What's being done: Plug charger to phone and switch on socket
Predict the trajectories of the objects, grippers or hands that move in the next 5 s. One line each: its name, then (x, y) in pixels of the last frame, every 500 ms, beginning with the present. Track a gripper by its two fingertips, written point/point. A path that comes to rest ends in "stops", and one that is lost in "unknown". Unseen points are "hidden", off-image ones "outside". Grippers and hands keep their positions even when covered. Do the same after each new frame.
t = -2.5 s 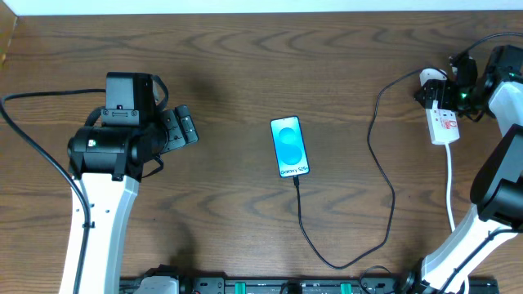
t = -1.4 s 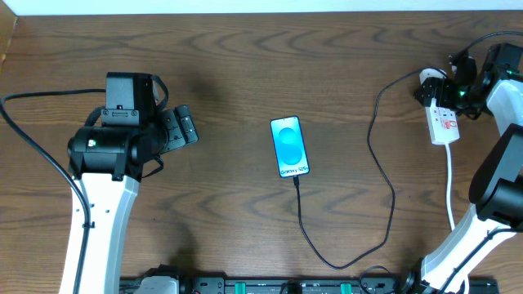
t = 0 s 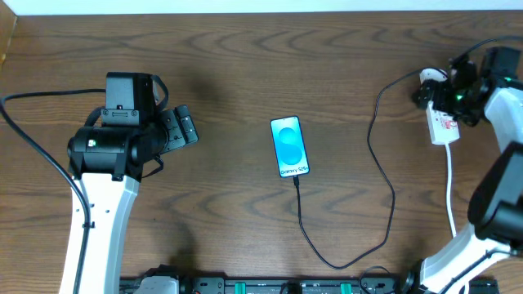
robot's left gripper: (147, 138)/(189, 124) (147, 138)/(189, 124) (147, 138)/(189, 124) (147, 138)/(189, 124) (145, 150)/(188, 138) (141, 148)/(182, 136) (132, 143)/(175, 135) (117, 157)/(163, 150) (131, 166)/(172, 158) (137, 170)/(178, 163) (137, 170)/(178, 163)
robot's right gripper: (414, 96)/(447, 106) (463, 82)/(508, 97) (468, 80)/(515, 97) stops

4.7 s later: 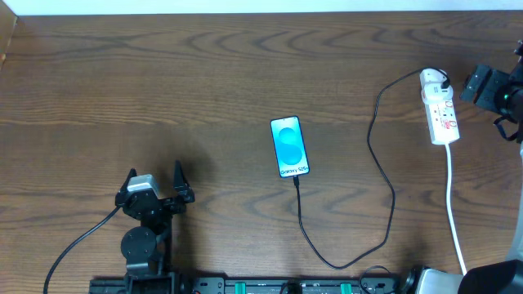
robot's right gripper: (469, 80)/(515, 98) (469, 80)/(515, 98) (469, 80)/(515, 98) (473, 73)/(519, 90) (446, 66)/(494, 76) (426, 130)/(471, 140) (418, 159)/(460, 171) (427, 161)/(472, 174) stops

